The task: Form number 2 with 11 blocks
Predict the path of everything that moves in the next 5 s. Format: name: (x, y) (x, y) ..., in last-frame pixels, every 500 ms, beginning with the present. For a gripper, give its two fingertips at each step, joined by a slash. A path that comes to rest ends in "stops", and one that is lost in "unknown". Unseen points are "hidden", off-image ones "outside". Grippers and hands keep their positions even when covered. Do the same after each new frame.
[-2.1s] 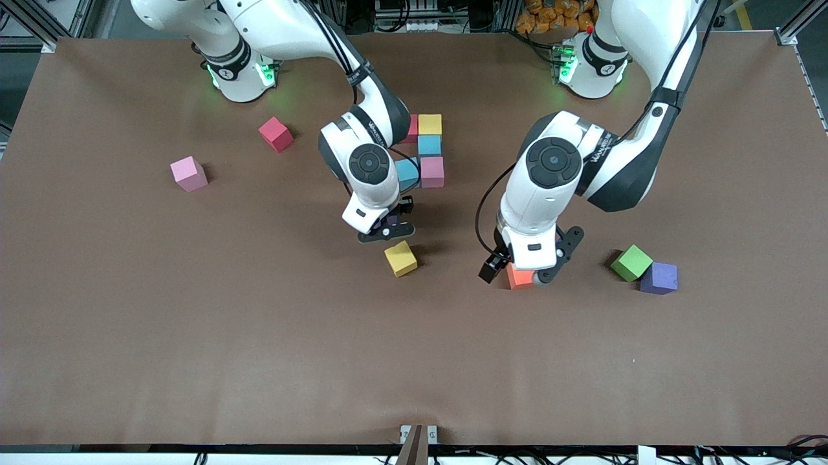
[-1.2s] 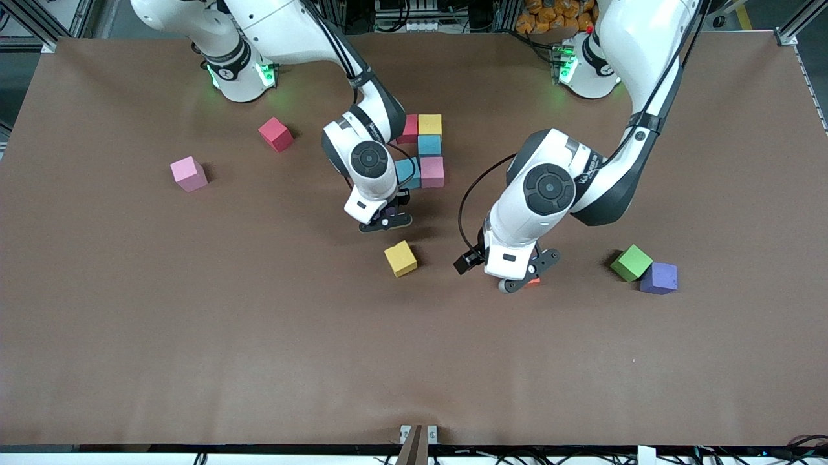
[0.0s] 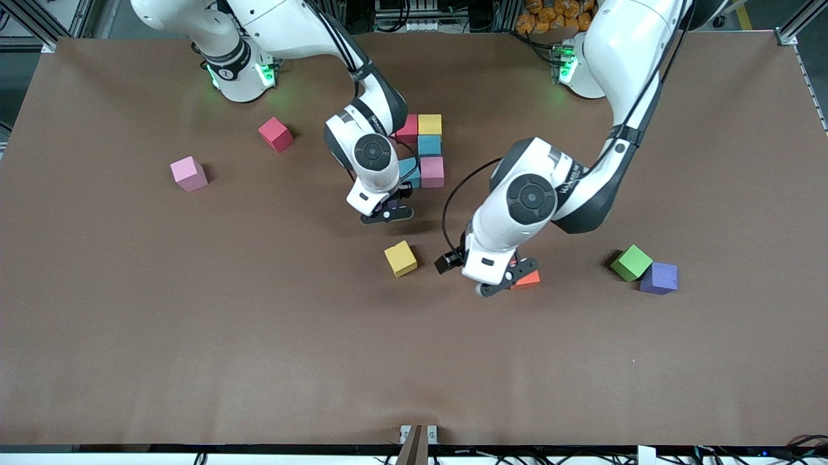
yellow block: (401, 258) (401, 258) (401, 258) (401, 258) (401, 258) (401, 258) (401, 258) (401, 258) (401, 258) (400, 258) (387, 249)
robot's left gripper: (445, 267)/(478, 250) (493, 292)/(524, 271) (524, 290)/(557, 271) (521, 283)/(557, 270) (520, 280)/(556, 270) (517, 280)/(553, 271) (515, 280)/(550, 272) (513, 282)/(548, 273) (510, 279)/(544, 271) stops
robot's right gripper: (378, 202)/(396, 199) (377, 202)/(396, 199) (371, 202)/(402, 197) (372, 202)/(404, 196) (372, 200)/(404, 195) (367, 229)/(402, 219) (383, 262)/(416, 248) (389, 271)/(420, 256) (390, 270)/(419, 256) (394, 269)/(414, 260) (375, 259)/(396, 253)

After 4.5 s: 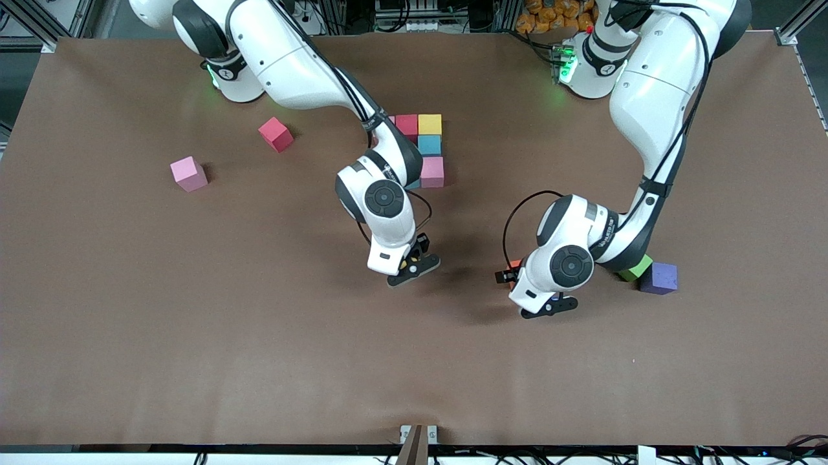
yellow block: (401, 258) (388, 249) (375, 240) (382, 229) (386, 223) stops
robot's right gripper: (395, 269)/(414, 260) (377, 261)/(398, 255) (364, 245)/(384, 244) (372, 235)/(391, 235) (375, 229)/(394, 229) (376, 227)/(395, 226) stops

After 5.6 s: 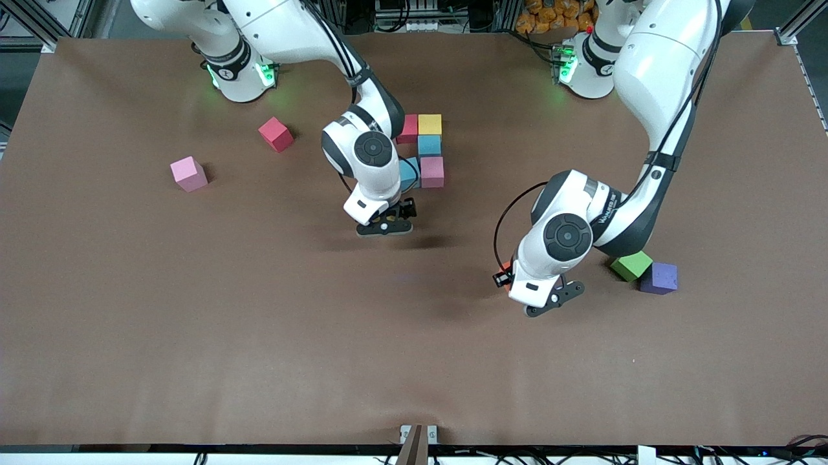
orange block: (516, 276) (516, 276) (502, 268) (469, 256) (451, 248) (437, 241) (424, 233) (419, 226) (418, 225) stops
robot's left gripper: (505, 281)/(525, 270) (506, 279)/(526, 267) (498, 275)/(514, 259) (462, 263)/(471, 243) (435, 261)/(438, 240) (426, 251)/(424, 231) (426, 246)/(422, 227) (417, 235)/(413, 216) stops
robot's right gripper: (370, 223)/(404, 221) (368, 223)/(403, 220) (313, 245)/(351, 245) (237, 249)/(278, 248) (152, 248)/(194, 244) (165, 235)/(206, 229) (193, 226)/(233, 215) (224, 223)/(263, 208) (168, 235)/(209, 223) (88, 216)/(134, 206) (33, 182)/(87, 175)

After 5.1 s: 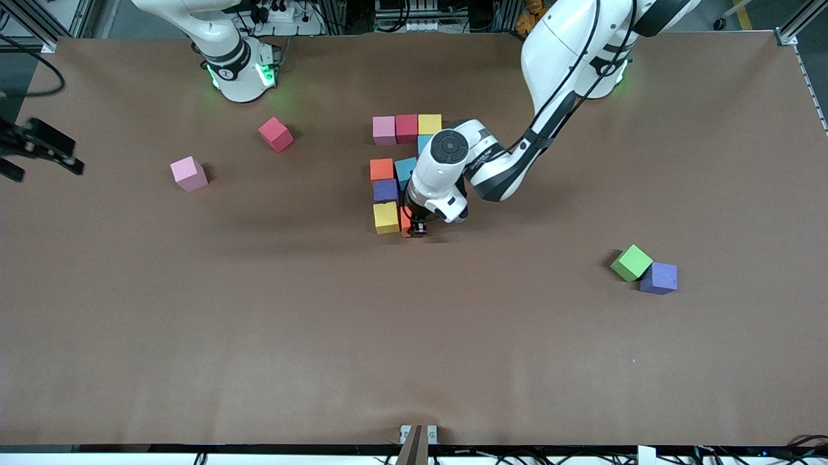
robot's left gripper: (411, 232)/(409, 213) (411, 232)/(409, 213) (409, 231)/(408, 212) (408, 229)/(406, 210) (409, 232)/(407, 206) (409, 234)/(407, 204) (406, 230)/(404, 200) (406, 230)/(405, 200) (406, 231)/(406, 200) (409, 234)/(408, 202) (423, 246)/(422, 212)
robot's right gripper: (26, 177)/(81, 171) (5, 167)/(62, 165) (1, 169)/(59, 169) (9, 173)/(65, 174) stops

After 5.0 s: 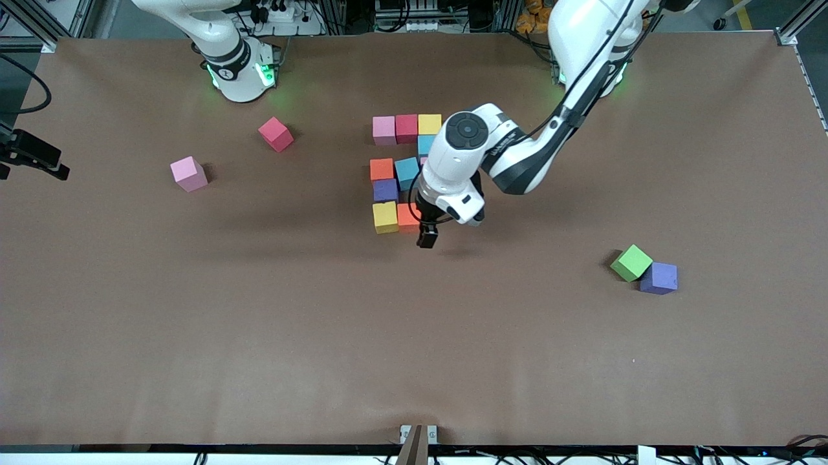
robot's left gripper: (421, 244)/(420, 211) (455, 256)/(456, 221) (507, 265)/(516, 228) (574, 256)/(592, 224) (632, 244)/(656, 218) (644, 252)/(665, 225) (639, 268)/(659, 243) (634, 274)/(653, 250) (627, 276)/(646, 252) (625, 276)/(644, 253) (624, 273)/(637, 259)

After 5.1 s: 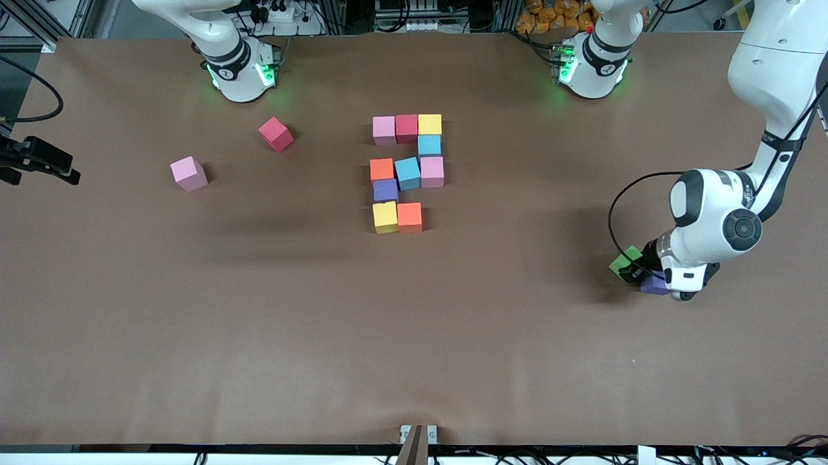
green block: (629, 264) (578, 252) (527, 241) (492, 230) (467, 220) (449, 214) (444, 215) (441, 217) (438, 221) stops
robot's left gripper: (623, 273)/(636, 260) (577, 274)/(589, 257) (521, 256)/(530, 238) (482, 238)/(490, 219) (460, 228)/(465, 208) (449, 226)/(450, 207) (443, 225)/(444, 207) (441, 227)/(442, 209) (437, 232)/(438, 214) stops
robot's right gripper: (23, 180)/(77, 180) (7, 177)/(62, 179) outside/(52, 170) (7, 170)/(61, 171) (13, 171)/(66, 172) stops

